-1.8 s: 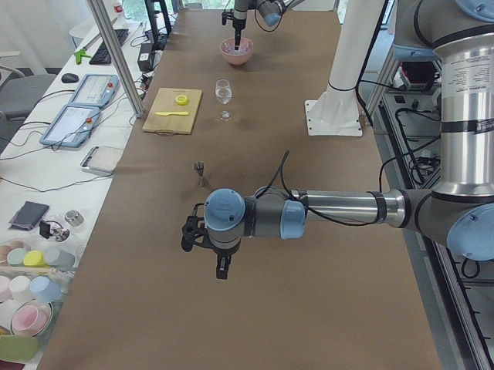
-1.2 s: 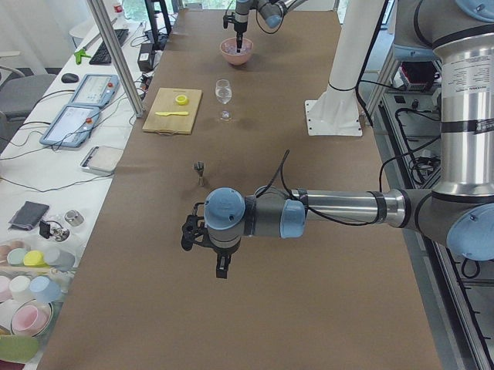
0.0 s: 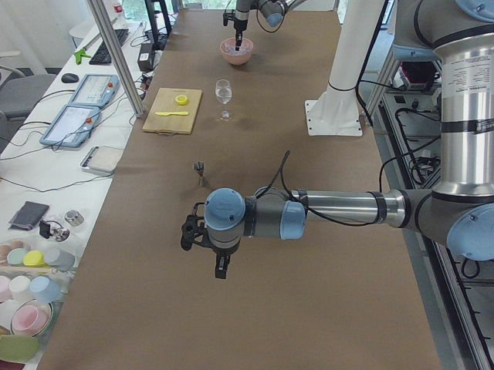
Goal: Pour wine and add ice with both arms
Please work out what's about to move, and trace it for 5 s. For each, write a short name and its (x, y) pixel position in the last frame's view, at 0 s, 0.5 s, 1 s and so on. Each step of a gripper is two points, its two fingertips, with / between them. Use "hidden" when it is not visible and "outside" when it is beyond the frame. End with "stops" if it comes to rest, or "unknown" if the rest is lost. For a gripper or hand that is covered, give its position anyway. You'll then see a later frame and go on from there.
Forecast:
clear ice cube: (237, 50) (235, 56) (232, 63) (230, 68) (227, 73) (224, 78) (222, 83) (223, 88) (223, 93) stops
robot's right gripper: (237, 51)/(237, 49) (233, 44)/(232, 42) (230, 58)/(230, 57) (231, 71)/(232, 69) (226, 79)/(227, 77) (224, 81)/(225, 78) (222, 83)/(224, 80) (222, 83)/(224, 80) (222, 83)/(226, 76) (219, 73)/(223, 65) (221, 46)/(222, 39)

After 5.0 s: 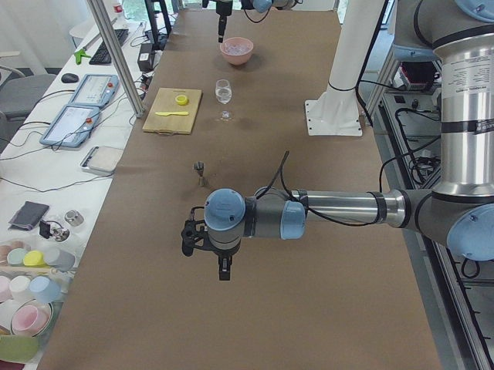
robot's right gripper: (221, 45)/(222, 38) (223, 26)/(223, 19) (235, 13)/(237, 6) (246, 10)/(249, 0) (248, 11)/(249, 2) (254, 10)/(254, 2) (256, 10)/(257, 2) (254, 10)/(255, 3) stops

